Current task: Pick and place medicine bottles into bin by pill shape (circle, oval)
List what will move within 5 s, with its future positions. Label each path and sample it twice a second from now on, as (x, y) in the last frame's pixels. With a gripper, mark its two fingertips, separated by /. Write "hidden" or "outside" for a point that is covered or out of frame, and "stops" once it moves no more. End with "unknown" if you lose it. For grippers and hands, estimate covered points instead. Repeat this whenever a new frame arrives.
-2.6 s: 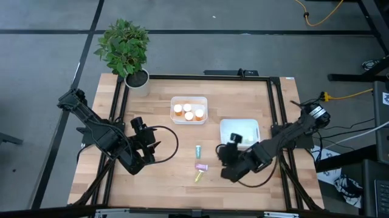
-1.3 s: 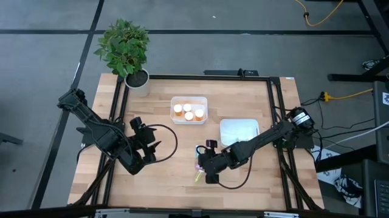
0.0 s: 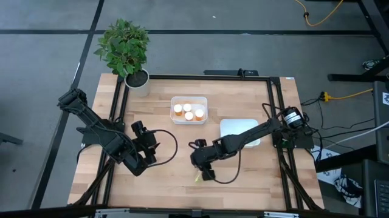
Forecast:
robot's right gripper: (194, 167)/(193, 161) (196, 161)/(194, 155) (200, 151)/(196, 146) (201, 149)/(197, 146) (202, 154)/(200, 149) (198, 158)/(198, 152) (199, 159)/(198, 153) (203, 168)/(203, 161) (207, 173)/(208, 163) (213, 174)/(214, 162) (210, 178)/(212, 166)

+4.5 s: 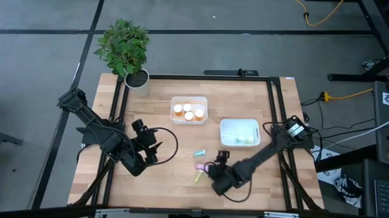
robot's right gripper: (213, 174)/(214, 162) (210, 178)/(212, 166) (206, 172)/(208, 161) (204, 171)/(205, 163) (206, 167)/(207, 162) (224, 150)/(225, 145) (242, 136)/(243, 131) (249, 133)/(249, 128) stops

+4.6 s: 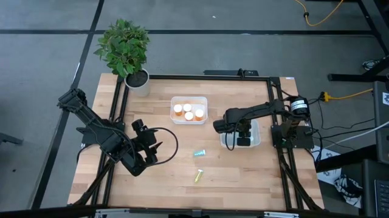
robot's right gripper: (248, 132)/(249, 126) (248, 132)/(248, 126) (246, 133)/(247, 127) (241, 129)/(242, 123) (221, 149)/(221, 142) (197, 168)/(195, 161) (203, 157)/(203, 151) (203, 157)/(203, 150) (201, 156)/(201, 150) (200, 157)/(199, 151) (203, 154)/(202, 149)

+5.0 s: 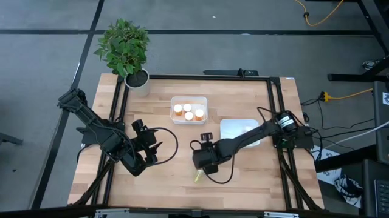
robot's right gripper: (203, 154)/(202, 149) (220, 140)/(220, 136) (225, 136)/(224, 131) (242, 133)/(242, 128) (247, 129)/(248, 125) (239, 135)/(240, 130) (236, 132)/(237, 128) (240, 128)/(241, 124) (241, 126)/(241, 122) (245, 126)/(245, 122) (245, 126)/(245, 122)

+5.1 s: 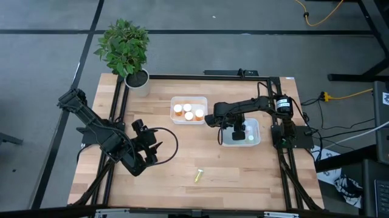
robot's left gripper: (158, 131)/(163, 142) (158, 131)/(163, 142) (158, 131)/(163, 142) (158, 131)/(163, 142) (158, 131)/(163, 142) (158, 131)/(162, 142) (160, 127)/(165, 137) (161, 118)/(167, 127) (162, 113)/(169, 121) stops
robot's right gripper: (245, 127)/(245, 121) (244, 127)/(244, 121) (245, 127)/(244, 121) (245, 125)/(245, 122) (244, 125)/(244, 122) (245, 124)/(246, 121) (243, 127)/(245, 123) (248, 136)/(249, 133) (242, 129)/(244, 127) (240, 127)/(244, 125) (237, 128)/(245, 124)

